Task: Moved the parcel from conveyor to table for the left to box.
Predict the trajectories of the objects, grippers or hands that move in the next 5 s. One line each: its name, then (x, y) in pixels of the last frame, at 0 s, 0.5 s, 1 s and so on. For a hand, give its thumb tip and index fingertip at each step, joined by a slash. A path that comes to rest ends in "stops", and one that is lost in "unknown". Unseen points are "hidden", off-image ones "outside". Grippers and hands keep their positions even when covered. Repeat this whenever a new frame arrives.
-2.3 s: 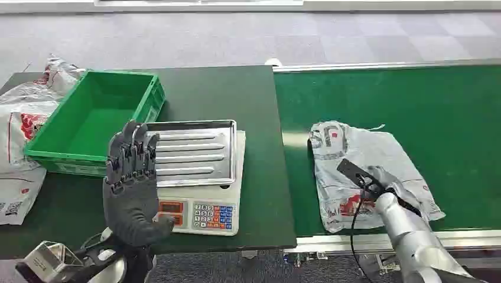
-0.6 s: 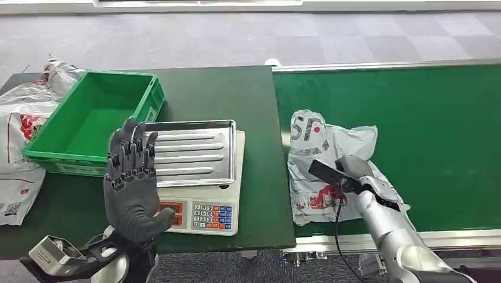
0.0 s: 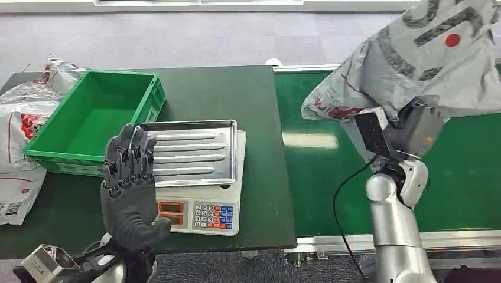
grey plastic mailer parcel: (415, 70) (327, 89) (239, 108) (227, 132) (204, 179) (201, 194) (210, 177) (219, 161) (224, 151) stops
left robot hand: (168, 222)/(153, 139) (177, 213)/(165, 133) (186, 204)/(176, 127) (171, 187)/(158, 119) (126, 157)/(102, 107) (96, 147)/(56, 106) (96, 151)/(44, 109) (95, 155)/(32, 112) (141, 159)/(84, 110) (228, 163)/(209, 116) (260, 173)/(272, 139)
right robot hand: (395, 116)/(413, 102) (323, 100)/(333, 87) (250, 84)/(254, 73) (218, 115)/(217, 103) (186, 167)/(179, 155) (189, 171)/(191, 153) (215, 139)/(237, 103) (241, 107)/(282, 52) (339, 94)/(386, 58) (462, 103)/(500, 113) outside

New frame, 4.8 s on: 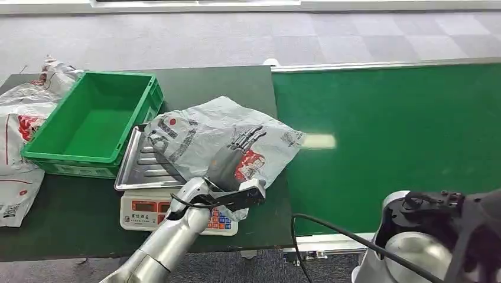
grey plastic mailer parcel: (223, 151) (224, 152) (217, 148) (212, 144) (210, 144) (210, 147) (209, 147) (205, 142) (195, 142) (193, 132) (192, 101)
left robot hand: (254, 168)/(265, 133) (267, 181)/(283, 149) (264, 176)/(270, 161) (258, 170)/(262, 161) (209, 120)/(202, 118) (155, 68)/(137, 66) (209, 117)/(204, 81) (219, 133)/(214, 113) (210, 135)/(205, 120) (204, 128)/(201, 120) (199, 101)/(195, 90)

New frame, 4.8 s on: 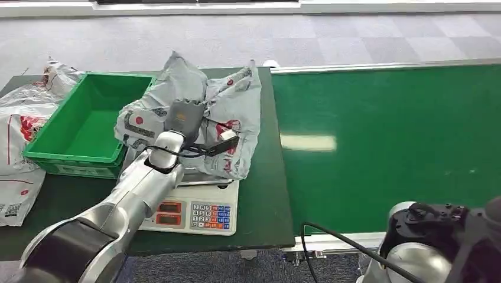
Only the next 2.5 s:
grey plastic mailer parcel: (196, 119) (186, 74) (108, 64) (91, 88) (89, 112) (92, 122)
left robot hand: (207, 116)/(204, 106) (188, 78)/(182, 67) (110, 59)/(97, 46) (88, 74)/(72, 67) (79, 91)/(47, 73) (54, 91)/(17, 72)

